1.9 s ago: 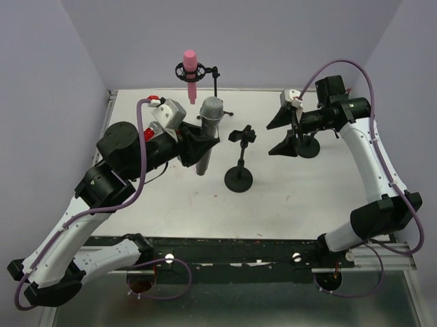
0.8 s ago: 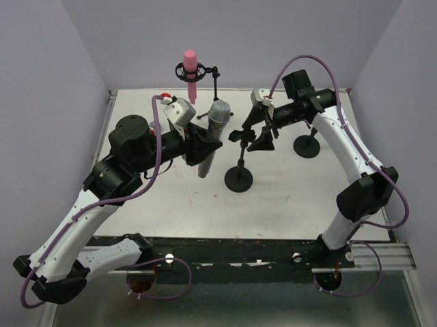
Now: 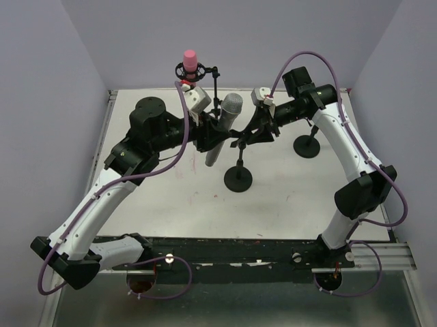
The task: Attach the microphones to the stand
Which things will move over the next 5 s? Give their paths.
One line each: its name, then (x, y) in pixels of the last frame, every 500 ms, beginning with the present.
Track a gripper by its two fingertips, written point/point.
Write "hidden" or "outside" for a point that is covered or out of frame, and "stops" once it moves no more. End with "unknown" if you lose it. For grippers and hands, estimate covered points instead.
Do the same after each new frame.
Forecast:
silver microphone: (223, 128) (232, 125) (235, 129) stops
robot's left gripper: (225, 124)/(231, 132) (235, 121)/(240, 129) (237, 127)/(242, 134) (238, 126)/(243, 133) (240, 126)/(245, 133) (236, 123)/(245, 137) (224, 121)/(239, 141) (194, 151)/(211, 168) (175, 167)/(195, 183) (172, 169)/(192, 185) (172, 169)/(192, 185)
robot's right gripper: (246, 143)/(243, 133) (246, 143)/(243, 133) (245, 143)/(243, 134) (245, 143)/(243, 133) (246, 148)/(242, 134) (246, 151)/(242, 132) (249, 150)/(246, 130) (257, 160)/(257, 137) (252, 165)/(250, 144) (242, 162)/(240, 148) (239, 158)/(237, 151)

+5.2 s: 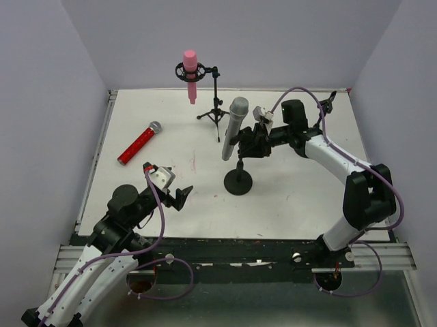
silver microphone: (234, 127) (227, 108) (226, 78) (238, 60) (238, 59) (245, 63) stops
black round-base microphone stand: (240, 166) (240, 153) (242, 125) (248, 110) stops
robot's right gripper: (238, 156)/(237, 153) (236, 140)/(236, 137) (237, 111)/(238, 109) (244, 95)/(245, 93) (242, 93)/(244, 91) (245, 99)/(247, 96) (244, 106)/(253, 96) (254, 117)/(264, 98) (294, 133)/(312, 116) (317, 138)/(340, 141) (312, 126)/(331, 126)

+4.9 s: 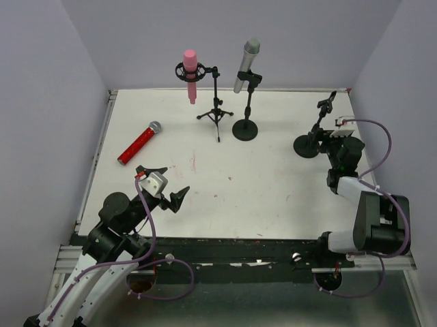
black round-base microphone stand: (313, 131) (311, 132) (299, 136) (268, 169) (256, 184) (257, 184) (259, 183) (259, 183) (259, 183) (259, 183) (256, 185)
robot's left gripper: (168, 169)/(188, 186) (169, 169)/(189, 186) (169, 169)/(190, 186) (169, 169)/(190, 186) (169, 169)/(190, 185) (169, 169)/(190, 186) (170, 169)/(190, 186) (189, 174)/(204, 196) (237, 149)/(238, 176) (265, 150)/(262, 170) (264, 162)/(264, 163)
robot's right gripper: (311, 132)/(332, 132) (314, 117)/(328, 116) (305, 118)/(306, 117) (253, 164)/(253, 162) (248, 175)/(247, 173) (254, 176)/(252, 166) (274, 177)/(276, 155) (279, 191)/(281, 170) (281, 197)/(281, 175) stops

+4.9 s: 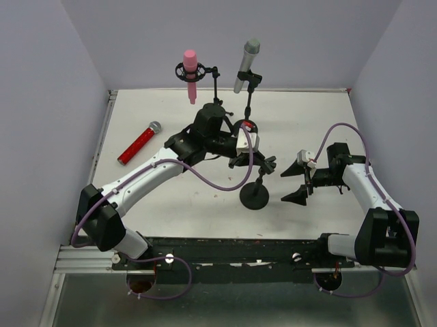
black round-base microphone stand: (257, 186) (253, 181) (251, 177) stops
robot's left gripper: (264, 160)/(264, 163) (253, 158)/(253, 160) (254, 147)/(256, 153) (224, 123)/(237, 146) (147, 124)/(169, 126) (134, 134)/(149, 136) (139, 136)/(153, 139) (138, 139)/(150, 141) (141, 147)/(149, 147) (135, 139)/(151, 141) (129, 139)/(144, 144)
robot's right gripper: (281, 198)/(281, 175) (281, 198)/(281, 176) (281, 198)/(281, 176) (283, 182)/(285, 161) (282, 175)/(288, 160) (282, 172)/(289, 156) stops

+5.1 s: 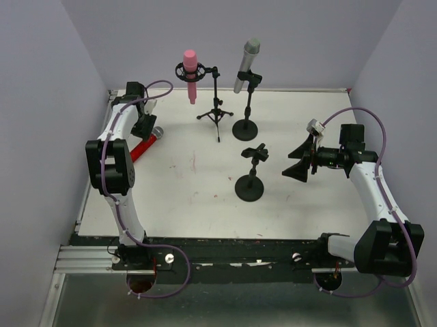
red glitter microphone: (142, 148) (138, 148) (138, 153) (146, 162) (157, 165) (162, 166) (165, 168) (175, 160) (195, 136) (262, 119) (288, 118)
robot's left gripper: (128, 137)/(143, 141) (126, 145)/(139, 151) (131, 154)/(140, 158) (139, 166)/(149, 168) (146, 180)/(160, 183) (154, 183)/(167, 186) (158, 188)/(167, 189) (173, 186)/(182, 188) (199, 165)/(205, 172) (267, 149)/(274, 157) (285, 151)/(292, 160)
robot's right gripper: (283, 172)/(289, 156) (283, 172)/(289, 156) (284, 172)/(289, 155) (284, 172)/(289, 155) (284, 172)/(289, 155) (284, 172)/(289, 155) (286, 171)/(292, 154) (291, 165)/(297, 145) (286, 146)/(287, 124) (286, 135)/(281, 116) (286, 133)/(280, 118)

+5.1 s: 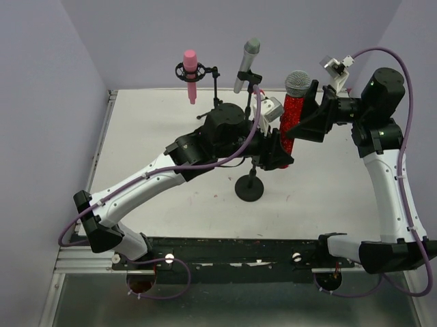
red glitter microphone: (291, 119) (294, 115) (292, 119) (292, 122) (291, 123) (291, 124) (283, 128) (235, 147) (206, 173) (202, 178) (204, 178)
robot's left gripper: (286, 151)/(293, 159) (290, 149)/(297, 156) (248, 133)/(260, 153) (277, 109)/(290, 123) (290, 113)/(302, 127) (300, 109)/(306, 116) (295, 112)/(301, 117) (250, 127)/(254, 138) (214, 159)/(220, 168) (207, 165)/(213, 174) (210, 165)/(216, 173)
robot's right gripper: (285, 132)/(280, 118) (283, 131)/(279, 124) (282, 134)/(279, 126) (282, 137)/(279, 129) (282, 138)/(278, 131) (282, 139)/(279, 131) (284, 145)/(277, 129) (289, 134)/(285, 118) (284, 145)/(288, 123) (272, 165)/(270, 141) (261, 167)/(258, 144)

